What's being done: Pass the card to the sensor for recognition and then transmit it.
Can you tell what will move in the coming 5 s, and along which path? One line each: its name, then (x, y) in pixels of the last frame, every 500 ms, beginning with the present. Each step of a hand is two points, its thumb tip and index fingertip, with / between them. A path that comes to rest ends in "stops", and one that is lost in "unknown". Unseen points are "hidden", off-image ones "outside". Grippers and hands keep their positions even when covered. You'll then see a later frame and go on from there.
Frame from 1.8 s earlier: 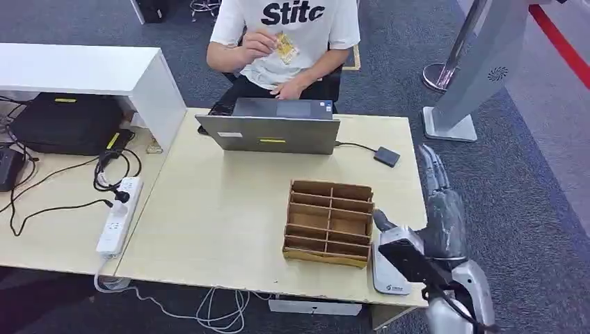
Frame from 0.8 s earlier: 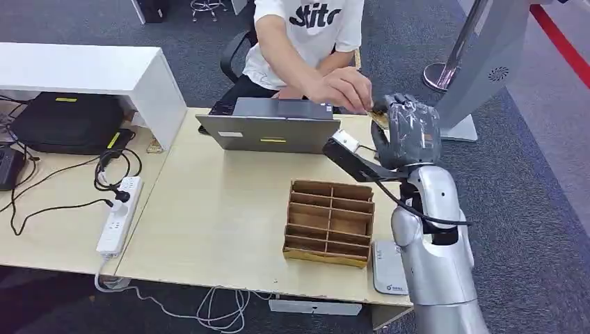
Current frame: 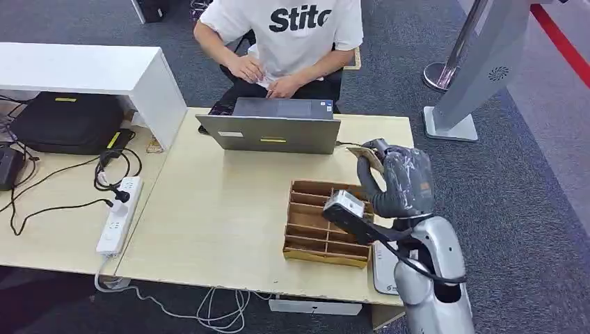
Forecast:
yellow card: (368, 158) (390, 213) (408, 250) (413, 257) (406, 260) (400, 261) (407, 255) (396, 218) (350, 141) (315, 101) (287, 84)
robot hand: (362, 160)/(365, 145) (385, 214)/(389, 201) (404, 251)/(409, 240) (411, 259)/(415, 248) (403, 264)/(407, 252) (397, 266)/(399, 254) (401, 258)/(403, 248) (388, 220)/(390, 209) (347, 146)/(348, 131) (333, 124)/(329, 97) (338, 136)/(326, 91)
human hand on the left: (261, 72)/(261, 78) (266, 82)/(264, 89) (267, 88)/(264, 95) (264, 90)/(261, 96) (263, 90)/(260, 97) (263, 90)/(259, 97) (261, 80)/(258, 87) (275, 71)/(272, 84) (314, 87)/(308, 112) (312, 87)/(307, 109) (283, 78)/(281, 85)
human hand on the right: (270, 88)/(268, 97) (269, 88)/(268, 95) (267, 89)/(266, 95) (264, 90)/(263, 96) (264, 90)/(262, 96) (264, 90)/(262, 96) (269, 89)/(266, 95) (277, 88)/(274, 94) (280, 91)/(280, 97) stops

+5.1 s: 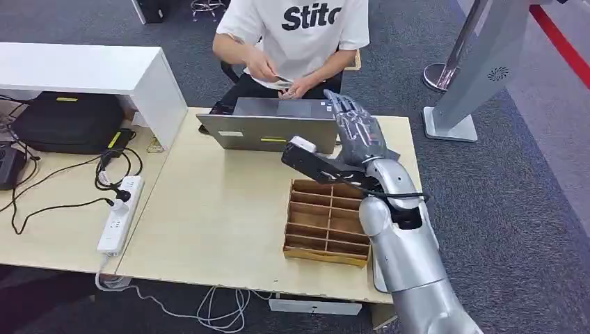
yellow card: (281, 80) (276, 84) (270, 87) hidden hidden hidden hidden hidden (275, 89) (277, 92) (279, 92)
yellow card: (304, 253) (304, 253) (304, 253) hidden hidden (304, 253) (304, 253) (304, 253) (305, 250) (305, 236) (311, 217)
robot hand: (339, 138)/(325, 90) (312, 197)/(306, 140) (284, 255)/(286, 190) (282, 276)/(274, 219) (291, 279)/(277, 226) (302, 276)/(289, 225) (307, 270)/(300, 223) (307, 267)/(299, 223) (312, 256)/(307, 244) (314, 240)/(310, 230) (324, 222)/(320, 212)
human hand on the left: (277, 76)/(276, 80) (275, 79)/(272, 87) (272, 82)/(268, 93) (274, 81)/(270, 94) (272, 78)/(269, 93) (273, 78)/(271, 91) (271, 77)/(269, 91) (271, 77)/(270, 90) (272, 81)/(270, 92) (271, 73)/(269, 90) (275, 56)/(271, 69)
human hand on the right: (284, 90)/(280, 96) (278, 89)/(275, 96) (272, 87)/(270, 96) (272, 87)/(272, 96) (273, 84)/(271, 94) (273, 83)/(271, 94) (271, 84)/(270, 94) (272, 85)/(271, 95) (274, 85)/(273, 95) (275, 89)/(274, 96) (276, 91)/(275, 97)

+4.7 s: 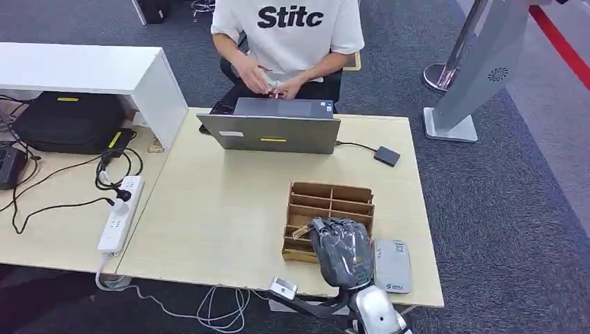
yellow card: (277, 93) (279, 92) hidden hidden (282, 93) (279, 88) (281, 88) (283, 88) (289, 89) hidden hidden
yellow card: (305, 230) (315, 202) (325, 154) (334, 113) (277, 88) (277, 86) (279, 86) (278, 84) (269, 76) (323, 191) (336, 254)
robot hand: (314, 234)/(311, 224) (329, 207)/(326, 196) (341, 155)/(339, 144) (361, 129)/(366, 112) (356, 148)/(395, 90) (458, 176)/(499, 159) outside outside outside outside outside
human hand on the left: (271, 70)/(269, 90) (282, 68)/(274, 87) (312, 130)/(292, 173) (328, 110)/(326, 116) (274, 81)/(271, 88) (273, 82)/(270, 90) (273, 82)/(272, 90) (273, 80)/(272, 87) (266, 71)/(260, 75) (324, 182)/(320, 194) (354, 253)/(345, 264)
human hand on the right: (276, 90)/(275, 97) (278, 92)/(277, 97) (283, 92)/(283, 97) (286, 90)/(284, 96) (288, 90)/(285, 97) (279, 86)/(277, 92) (279, 85)/(277, 92) (279, 84)/(278, 92) (285, 85)/(283, 93) (285, 93)/(289, 99) (289, 96)/(295, 100)

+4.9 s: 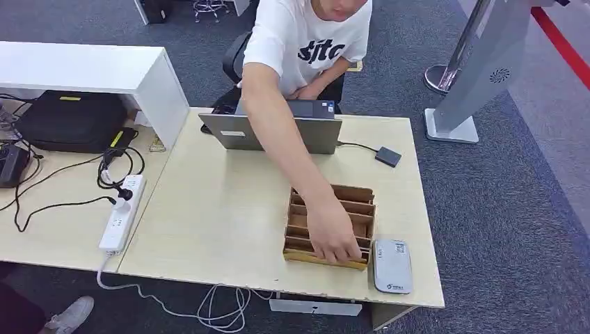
yellow card: (339, 253) (325, 257) (305, 254) stops
human hand on the left: (358, 252)/(348, 261) (339, 257)/(335, 273) (316, 256)/(300, 269) (304, 186)/(292, 201) (292, 116)/(285, 133) (285, 74)/(280, 91) (286, 73)/(279, 89) stops
human hand on the right: (289, 96)/(295, 100) (293, 95)/(297, 100) (297, 95)/(300, 100) (292, 89)/(293, 97) (287, 84)/(286, 94) (285, 81)/(282, 93) (288, 83)/(281, 93) stops

